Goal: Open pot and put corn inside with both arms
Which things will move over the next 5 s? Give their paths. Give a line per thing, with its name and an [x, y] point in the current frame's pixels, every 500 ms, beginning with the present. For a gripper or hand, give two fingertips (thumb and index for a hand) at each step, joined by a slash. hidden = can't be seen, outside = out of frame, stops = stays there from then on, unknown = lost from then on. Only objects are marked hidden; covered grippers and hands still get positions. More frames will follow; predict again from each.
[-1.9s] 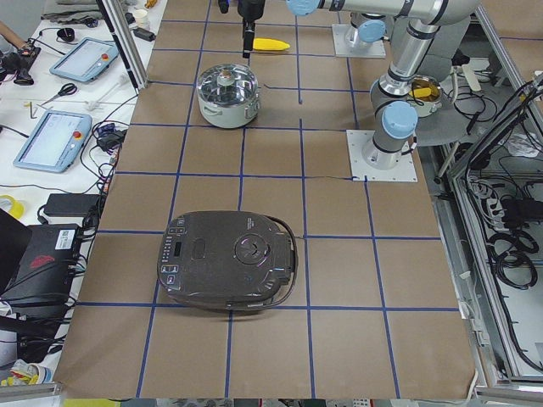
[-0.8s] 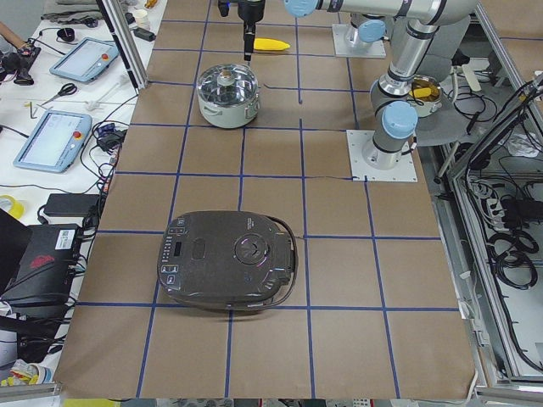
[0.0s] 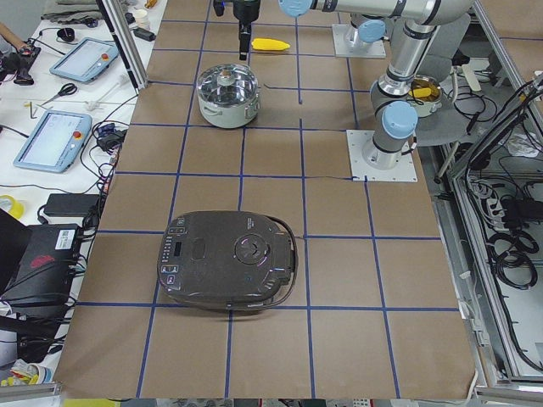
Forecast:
glass pot lid: [227, 84] [227, 84] [227, 84] [227, 84] [227, 84] [227, 84] [227, 84] [228, 84] [228, 84] [229, 102] [232, 131]
human hand: [25, 53]/[32, 50] [25, 53]/[32, 50] [24, 53]/[32, 50] [23, 53]/[31, 51] [23, 53]/[31, 52] outside outside outside outside outside [11, 52]/[18, 49]
robot's left gripper: [243, 61]/[243, 44] [239, 64]/[239, 47] [227, 69]/[228, 53] [223, 76]/[223, 61] [224, 81]/[224, 66] [224, 86]/[223, 73] [224, 86]/[224, 77] [225, 80]/[224, 72] [224, 75]/[224, 67] [224, 105]/[225, 96] [229, 146]/[229, 137]
robot's right gripper: outside outside outside outside [253, 9]/outside [256, 31]/[259, 20] [263, 44]/[266, 33] [266, 51]/[269, 41] [265, 54]/[268, 44] [261, 51]/[262, 45] [244, 37]/[246, 32]

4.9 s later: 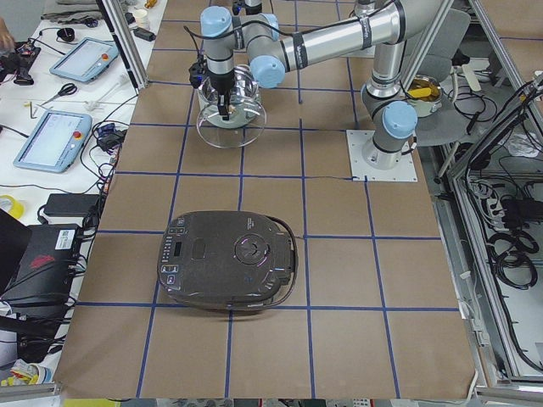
glass pot lid: [231, 122] [234, 158] [235, 167] [237, 172] [238, 177] stops
yellow corn cob: hidden [238, 18] [235, 34] [231, 53] [226, 71] [226, 81] [227, 88] [228, 96] stops
human hand: [7, 53]/[14, 50] [22, 50]/[30, 48] stops
robot's left gripper: [229, 137]/[230, 127] [231, 164]/[232, 154] [233, 173]/[234, 163] [234, 176]/[235, 166] [235, 178]/[235, 164] [235, 165]/[235, 150] [242, 138]/[241, 123] [255, 85]/[251, 69] [261, 55]/[258, 38] [248, 54]/[245, 37] [249, 55]/[246, 38]
robot's right gripper: [248, 41]/[250, 36] [230, 25]/[232, 21] [215, 46]/[218, 42] [214, 71]/[217, 66] [219, 82]/[221, 77] [222, 87]/[223, 76] [219, 80]/[220, 66] [217, 48]/[220, 35] [240, 18]/[241, 6] [254, 7]/outside outside

